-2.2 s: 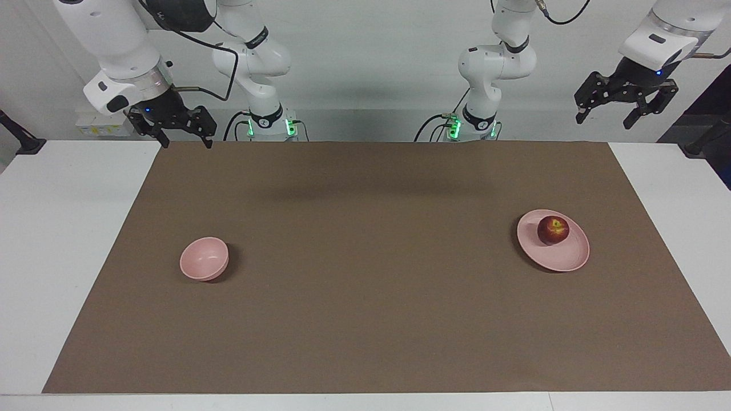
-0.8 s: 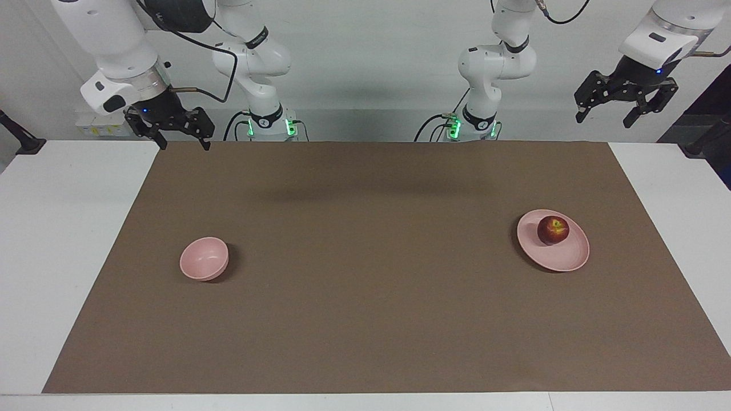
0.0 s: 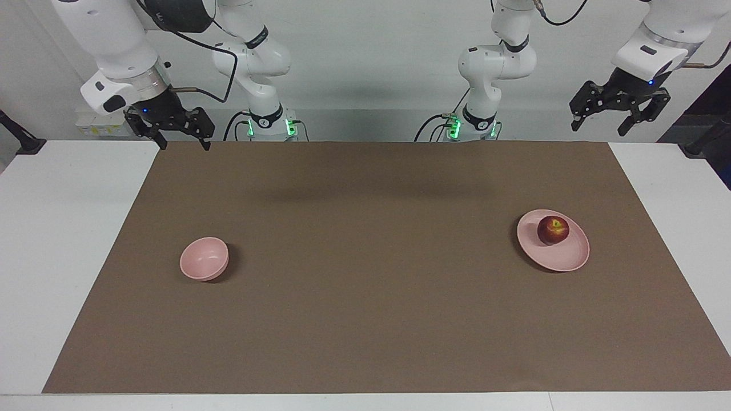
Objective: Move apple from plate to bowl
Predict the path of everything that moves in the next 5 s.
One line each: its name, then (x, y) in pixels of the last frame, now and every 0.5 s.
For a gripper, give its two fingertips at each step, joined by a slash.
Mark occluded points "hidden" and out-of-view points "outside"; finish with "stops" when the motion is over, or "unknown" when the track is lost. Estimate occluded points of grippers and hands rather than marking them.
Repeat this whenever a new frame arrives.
red apple: (553, 229) (553, 229) (553, 229) (553, 229) (553, 229) (553, 229) (541, 227) (510, 221) (484, 215) (454, 213) (432, 210)
robot's left gripper: (573, 143)/(615, 146) (566, 186)/(604, 189) (556, 205)/(591, 209) (548, 221)/(582, 224) (542, 230)/(575, 233) (541, 230)/(568, 232) (541, 230)/(567, 232) (515, 217)/(540, 222) (466, 210)/(485, 218) (437, 209)/(453, 218) (417, 205)/(433, 213)
robot's right gripper: (166, 146)/(206, 147) (166, 146)/(206, 147) (168, 150)/(208, 151) (200, 178)/(235, 182) (233, 199)/(262, 209) (265, 210)/(286, 226) (316, 223)/(328, 247) (368, 223)/(372, 252) (407, 213)/(409, 241) (416, 200)/(419, 226) (419, 197)/(424, 223)

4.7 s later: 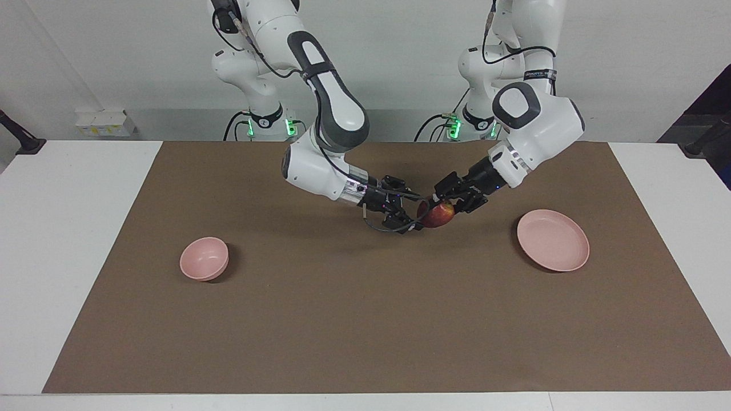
red apple: (436, 212) (428, 208) (422, 204) (420, 203) (395, 215) (341, 241) (272, 260) (212, 266) (206, 258) stops
robot's left gripper: (429, 209)/(445, 218) (412, 203)/(428, 211) (412, 201)/(428, 209) (412, 188)/(432, 199) (467, 183)/(493, 192) (530, 184)/(567, 189) (574, 142)/(619, 147) (581, 133)/(627, 138) (577, 128)/(621, 133) stops
robot's right gripper: (418, 199)/(421, 225) (423, 197)/(427, 221) (423, 198)/(427, 218) (420, 201)/(424, 220) (384, 222)/(390, 239) (333, 244)/(347, 257) (265, 267)/(286, 273) (207, 268)/(233, 269) (194, 260)/(220, 260) (187, 264)/(219, 264) (176, 242)/(212, 241)

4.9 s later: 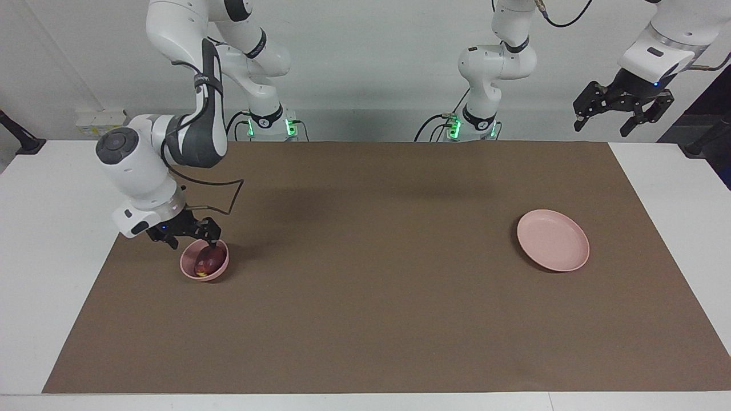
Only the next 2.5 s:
robot's right gripper: (177, 246)/(213, 245) (165, 200)/(203, 200) (150, 155)/(191, 157) (153, 149)/(194, 149) (154, 150)/(195, 151) unknown

